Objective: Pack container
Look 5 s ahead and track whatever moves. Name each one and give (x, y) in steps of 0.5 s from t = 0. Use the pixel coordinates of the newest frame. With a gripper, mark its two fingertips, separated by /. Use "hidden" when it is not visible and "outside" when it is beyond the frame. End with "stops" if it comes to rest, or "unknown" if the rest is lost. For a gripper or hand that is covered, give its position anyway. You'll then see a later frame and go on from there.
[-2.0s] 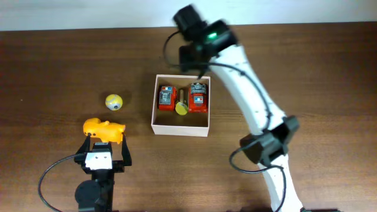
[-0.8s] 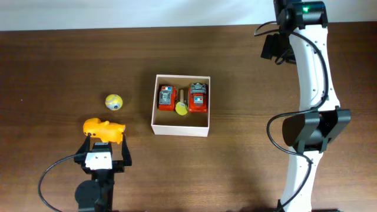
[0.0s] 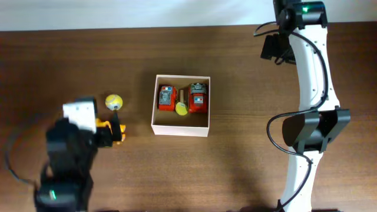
orange toy animal: (105, 131) (106, 134) (106, 134) (106, 134) (106, 134) (106, 134) (106, 134) (106, 134) (105, 126) (100, 105) (141, 96)
robot's left gripper: (79, 114)/(114, 112) (101, 117)/(131, 115) (101, 125)/(130, 122) (99, 128)/(120, 127) (103, 123)/(114, 122) (100, 127)/(111, 126) (100, 127)/(111, 126) (106, 128)/(106, 128) (104, 126)/(104, 126) (98, 95)/(98, 95) (155, 87)/(155, 87)

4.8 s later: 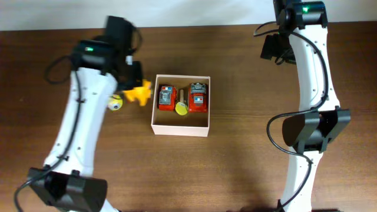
orange toy animal: (134, 92) (152, 101) (170, 109) (186, 116) (189, 117) (195, 120) (191, 120) (187, 120) stops
white cardboard box: (181, 105) (180, 105) (180, 105) (180, 105) (181, 105) (187, 107) stops
red toy truck with grey top: (167, 98) (167, 98) (167, 98) (167, 98) (167, 98) (170, 101) hidden hidden hidden (173, 104) (173, 104)
robot's left gripper: (129, 83)/(129, 83) (177, 97)/(177, 97) (184, 105)/(184, 105) (190, 108)/(190, 108) (191, 109)/(191, 109) (201, 114)/(201, 114) (185, 107)/(209, 106) (172, 103)/(196, 100) (168, 102)/(192, 99) (176, 95)/(202, 99) (177, 94)/(203, 100)

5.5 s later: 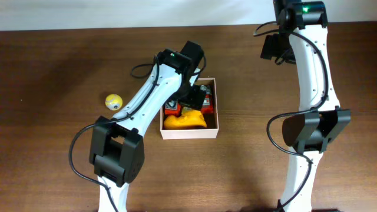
robot's left gripper: (172, 100)/(197, 107) (173, 102)/(198, 110) (172, 105)/(195, 116) (171, 109)/(194, 120) (176, 99)/(199, 110) (176, 97)/(198, 109) (170, 94)/(193, 105) (173, 88)/(196, 99) (163, 69)/(190, 78) (87, 79)/(118, 76) (95, 103)/(123, 98)

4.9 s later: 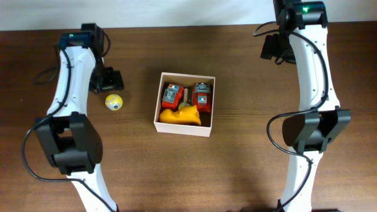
yellow ball: (114, 102) (114, 102) (115, 102) (116, 101) (117, 102) (116, 98) (114, 91) hidden hidden (166, 102) (166, 114)
robot's left gripper: (89, 99)/(118, 93) (100, 107)/(126, 102) (104, 105)/(128, 100) (107, 108)/(128, 105) (112, 107)/(124, 105) (112, 108)/(124, 107) (109, 96)/(120, 95) (118, 71)/(131, 72) (164, 78)/(176, 83) (161, 101)/(173, 106) (159, 118)/(172, 124)

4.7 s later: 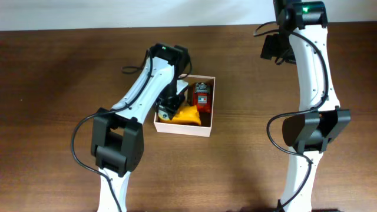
robot's left gripper: (160, 113)/(171, 118) (160, 114)/(175, 121) (161, 111)/(176, 118) (163, 99)/(179, 106) (166, 89)/(182, 96) (161, 89)/(177, 97) (168, 93)/(175, 96) (165, 108)/(172, 110) (166, 110)/(174, 113) (169, 103)/(177, 106) (170, 100)/(177, 103)

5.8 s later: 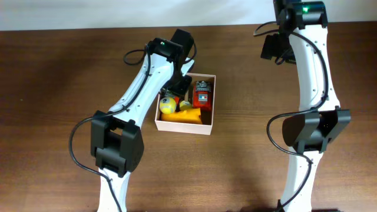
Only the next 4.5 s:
robot's left gripper: (172, 91)/(179, 94) (172, 85)/(181, 88) (132, 42)/(158, 49) (91, 46)/(124, 44) (90, 46)/(123, 44) (90, 47)/(123, 45) (74, 1)/outside (63, 35)/(98, 25) (49, 83)/(84, 70) (65, 127)/(98, 116)

